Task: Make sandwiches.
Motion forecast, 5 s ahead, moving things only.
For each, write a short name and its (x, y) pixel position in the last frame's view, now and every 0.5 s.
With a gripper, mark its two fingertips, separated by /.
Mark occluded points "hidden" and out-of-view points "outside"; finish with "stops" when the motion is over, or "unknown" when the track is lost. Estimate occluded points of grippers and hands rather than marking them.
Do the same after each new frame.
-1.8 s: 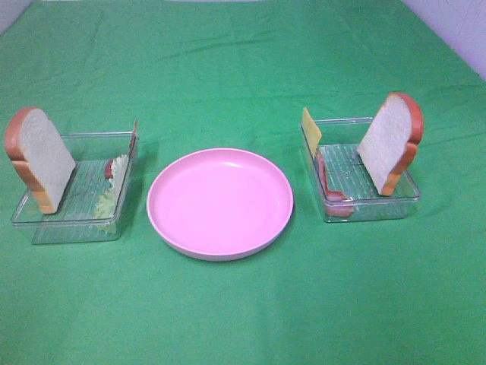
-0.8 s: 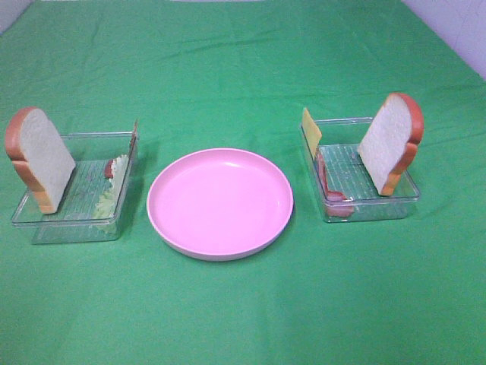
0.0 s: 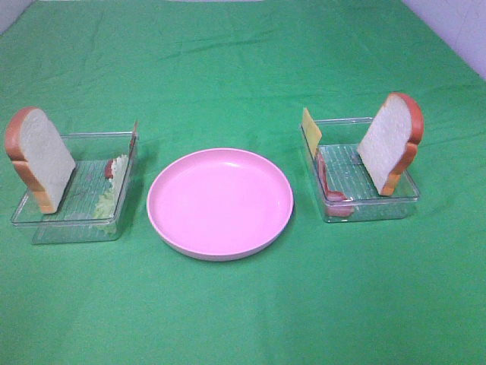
bread slice: (40, 160) (40, 160) (40, 160) (40, 160) (40, 160) (40, 160) (34, 123) (40, 64) (127, 74) (218, 154) (227, 179)
left gripper: outside outside outside (0, 152)/(19, 148) (2, 152)/(24, 148) (5, 151)/(31, 148) (3, 116)/(20, 110) (0, 75)/(5, 65) outside (182, 143)/(207, 139) (195, 167)/(221, 160)

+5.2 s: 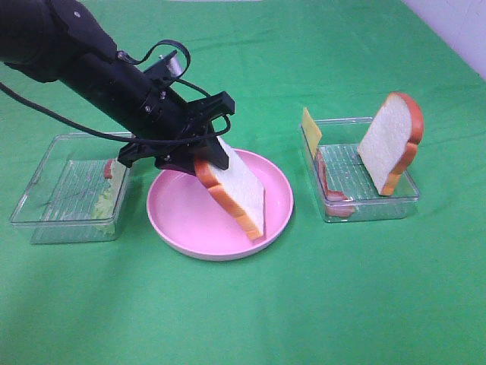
bread slice: (230, 189) (222, 194) (212, 209) stops
lettuce leaf: (111, 193) (111, 193) (111, 193) (111, 193) (111, 193) (111, 193) (111, 193) (112, 191) (125, 175) (195, 142) (248, 158)
left gripper: (200, 176)/(226, 169) (177, 175)/(226, 163) (136, 135)/(192, 132) (83, 123)/(146, 128) (56, 159)/(121, 168) (67, 181)/(121, 189) (90, 185)/(119, 189) (106, 186)/(113, 188) (122, 170)/(128, 172) (185, 134)/(193, 133) (231, 154)/(238, 152)

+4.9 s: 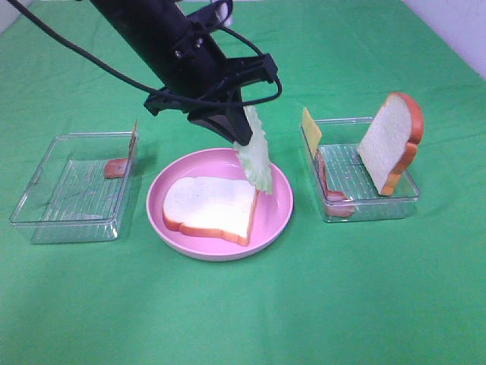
lettuce leaf: (254, 150) (229, 180) (211, 195) (202, 203) stops
bacon strip: (125, 155) (125, 155) (125, 155) (125, 155) (125, 155) (125, 155) (125, 155) (125, 155) (125, 155) (131, 150) (161, 123)
left gripper: (240, 145)/(248, 143) (206, 177)/(212, 178) (174, 182)/(212, 186) (153, 139)/(216, 147) (121, 84)/(191, 92) (94, 89)/(163, 94) (97, 123)/(164, 127) (107, 132)/(155, 134) (118, 137)/(145, 138) (131, 135)/(142, 135) (154, 105)/(163, 104)

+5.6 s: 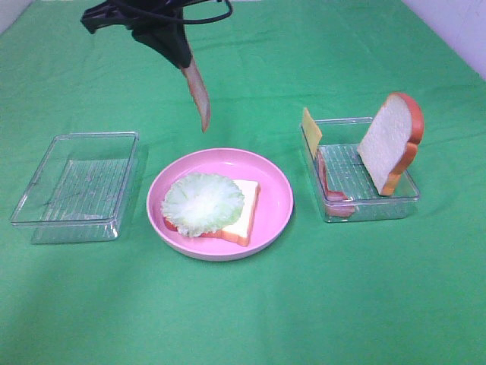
bacon strip: (197, 90) (265, 163) (248, 182) (232, 189) (221, 192) (216, 194) stops
left gripper: (182, 68)/(188, 66) (254, 142)/(261, 140) (229, 158)/(235, 159) (206, 161)/(214, 163) (182, 140)/(219, 147) (166, 120)/(231, 132) outside outside outside outside outside

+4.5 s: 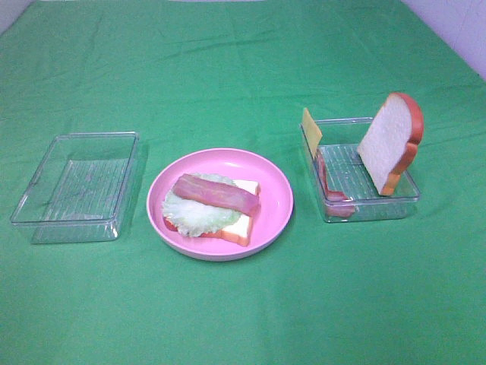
bacon strip: (330, 189) (330, 189) (330, 189) (330, 189) (330, 189) (330, 189) (331, 189) (330, 171) (325, 134) (238, 115) (150, 156)
right gripper: outside outside (459, 134)/(464, 145) (416, 136)/(433, 144) (345, 139)/(383, 141) (306, 156)/(353, 154) (314, 165)/(338, 162) (322, 148)/(331, 144) (324, 107)/(334, 103) (235, 83)/(243, 85) (141, 119)/(148, 124)

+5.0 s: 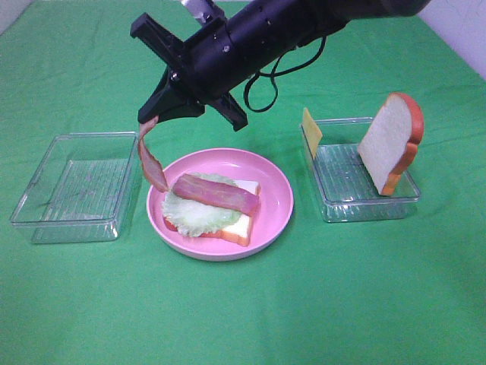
bacon strip: (150, 156) (179, 185) (198, 197) stops
yellow cheese slice: (311, 134) (311, 134) (311, 134) (311, 134) (311, 134) (311, 134) (311, 134) (311, 134) (311, 134) (310, 113) (259, 106)
right gripper: (141, 119)/(148, 124) (197, 159)/(205, 159) (210, 166)/(247, 168) (249, 133)/(298, 128) (300, 94)/(345, 93) (292, 121)/(333, 118) (291, 123)/(328, 120) (293, 135)/(324, 131) (301, 142)/(317, 138) (306, 117)/(312, 116) (257, 104)/(262, 105)

